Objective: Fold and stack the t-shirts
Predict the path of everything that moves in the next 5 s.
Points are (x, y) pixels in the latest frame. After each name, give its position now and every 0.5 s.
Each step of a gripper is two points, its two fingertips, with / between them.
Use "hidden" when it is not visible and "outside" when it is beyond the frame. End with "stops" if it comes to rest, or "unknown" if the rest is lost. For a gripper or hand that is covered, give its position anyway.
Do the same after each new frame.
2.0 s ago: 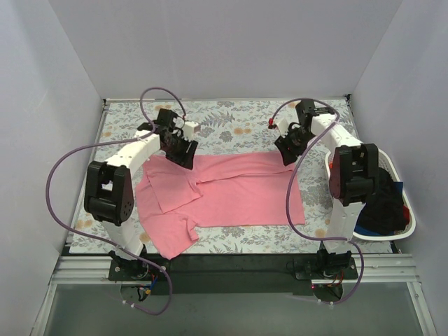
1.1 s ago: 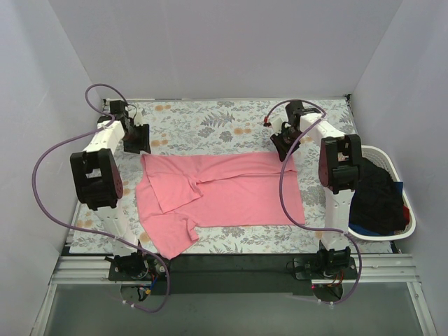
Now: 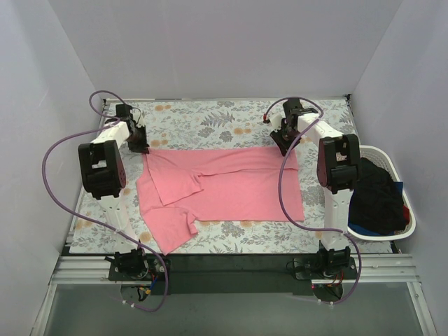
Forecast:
pink t-shirt: (213, 190) (214, 176) (214, 176) (214, 176) (214, 176) (214, 176) (214, 175) (215, 175) (218, 173) (219, 166) (219, 163)
robot's left gripper: (151, 151)/(151, 151) (150, 139)/(154, 135) (143, 141)/(155, 132) (152, 196)/(162, 192) (152, 202)/(163, 199) (153, 209)/(162, 208) (157, 217)/(164, 219) (156, 220)/(156, 220) (156, 199)/(156, 199) (157, 175)/(157, 175) (158, 166)/(158, 166)
robot's right gripper: (283, 154)/(287, 151) (281, 142)/(291, 134) (280, 151)/(294, 136) (290, 200)/(294, 191) (291, 207)/(295, 198) (294, 199)/(294, 199) (295, 199)/(295, 199) (296, 200)/(296, 200) (301, 195)/(301, 195) (300, 174)/(300, 174) (296, 163)/(296, 163)

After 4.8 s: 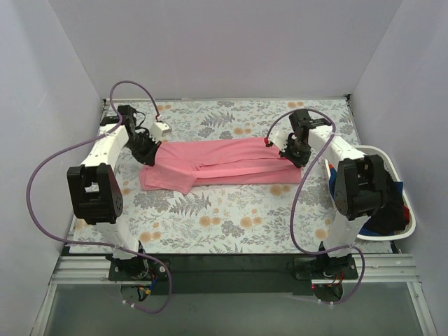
robot's left gripper: (157, 169)/(157, 169) (159, 165)/(159, 165) (159, 165)/(159, 165) (158, 160)/(158, 160) (159, 161)/(160, 161) (145, 164)/(154, 159) (149, 181)/(158, 175) (149, 184)/(157, 179) (151, 183)/(151, 183) (147, 183)/(153, 179) (148, 185)/(153, 181)
robot's right gripper: (298, 166)/(298, 166) (295, 160)/(295, 160) (294, 160)/(294, 160) (294, 162)/(294, 162) (293, 164)/(294, 160) (299, 163)/(306, 157) (293, 175)/(301, 173) (292, 178)/(299, 177) (298, 178)/(298, 178) (299, 179)/(299, 179) (297, 179)/(302, 177)

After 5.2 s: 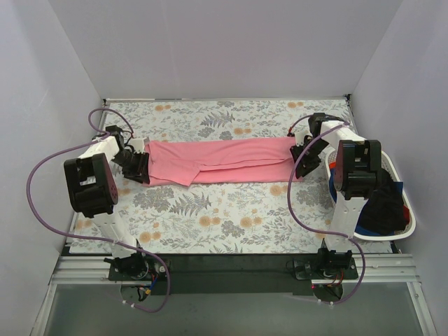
robot's left gripper: (148, 184)/(153, 181) (150, 183)/(151, 182) (147, 186)/(147, 186) (145, 191)/(150, 188) (151, 178)/(155, 175) (155, 185)/(160, 182) (155, 187)/(159, 183) (156, 186)/(159, 183) (157, 180)/(157, 180) (155, 170)/(155, 170) (158, 171)/(158, 171)
robot's right gripper: (297, 177)/(303, 175) (300, 176)/(300, 176) (304, 177)/(304, 177) (304, 181)/(309, 179) (273, 162)/(277, 159) (205, 177)/(211, 173) (187, 192)/(196, 188) (184, 194)/(193, 192) (189, 192)/(189, 192) (187, 186)/(192, 185) (180, 194)/(187, 193)

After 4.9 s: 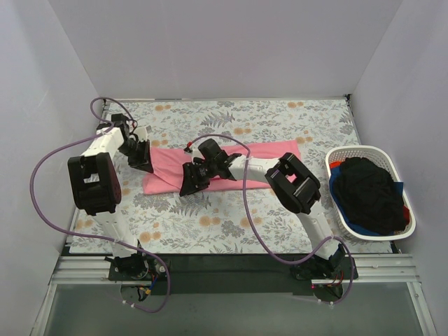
robot's left gripper: (157, 171)/(157, 171) (160, 176)/(160, 176) (160, 176)/(160, 176) (160, 176)/(160, 176) (160, 177)/(160, 177) (160, 177)/(160, 177) (159, 169)/(159, 169) (161, 161)/(161, 161) (161, 158)/(161, 158) (161, 172)/(161, 172) (159, 180)/(164, 176)
robot's right gripper: (180, 193)/(187, 192) (180, 193)/(186, 192) (183, 190)/(186, 190) (179, 183)/(187, 178) (179, 183)/(186, 177) (183, 179)/(190, 171) (184, 177)/(184, 177) (187, 155)/(187, 155) (188, 151)/(188, 151) (195, 157)/(195, 157) (194, 161)/(197, 157)

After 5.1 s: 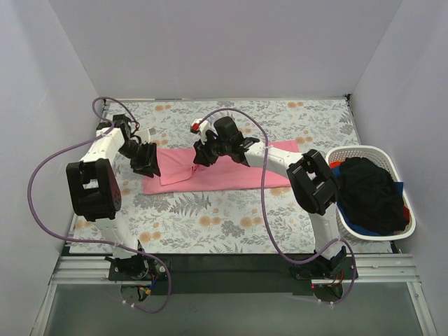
pink t-shirt: (223, 167) (223, 167) (223, 167) (223, 167) (223, 170) (220, 182) (218, 183) (219, 184) (219, 180) (219, 175) (223, 168)
robot's left gripper: (159, 177)/(164, 173) (176, 165)/(179, 162) (196, 173)/(200, 171) (187, 171)/(193, 168) (174, 180)/(178, 178) (188, 137)/(192, 134) (188, 151)/(193, 149) (202, 145)/(206, 143) (204, 139)/(209, 136) (202, 154)/(207, 150) (206, 157)/(210, 153)
robot's right gripper: (194, 160)/(197, 155) (228, 153)/(229, 151) (263, 151)/(265, 150) (269, 156)/(270, 155) (273, 161)/(273, 161) (254, 212)/(255, 211) (251, 204)/(251, 204) (242, 221)/(243, 220) (243, 160)/(243, 159) (238, 154)/(238, 153) (238, 140)/(238, 140)

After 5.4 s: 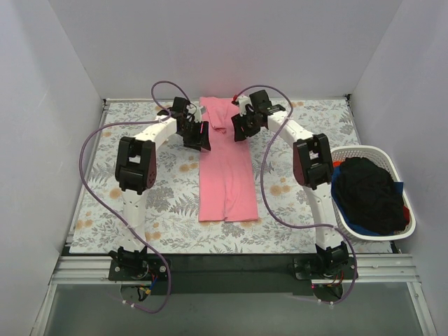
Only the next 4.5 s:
pink t-shirt: (226, 161) (226, 161) (226, 161) (226, 161) (226, 161) (226, 161) (225, 163) (225, 163) (224, 157) (224, 151)
robot's left gripper: (205, 151)/(213, 145) (191, 126)/(206, 125) (198, 225)/(205, 234) (202, 222)/(207, 228) (205, 224)/(208, 229) (206, 224)/(206, 224) (205, 226)/(205, 226) (205, 222)/(205, 222) (205, 186)/(205, 186) (203, 163)/(203, 163)
robot's right gripper: (235, 138)/(244, 133) (248, 120)/(261, 98) (253, 222)/(250, 203) (249, 223)/(247, 214) (248, 222)/(247, 215) (246, 217)/(246, 217) (247, 212)/(247, 212) (248, 212)/(248, 212) (244, 184)/(244, 184) (241, 159)/(241, 159)

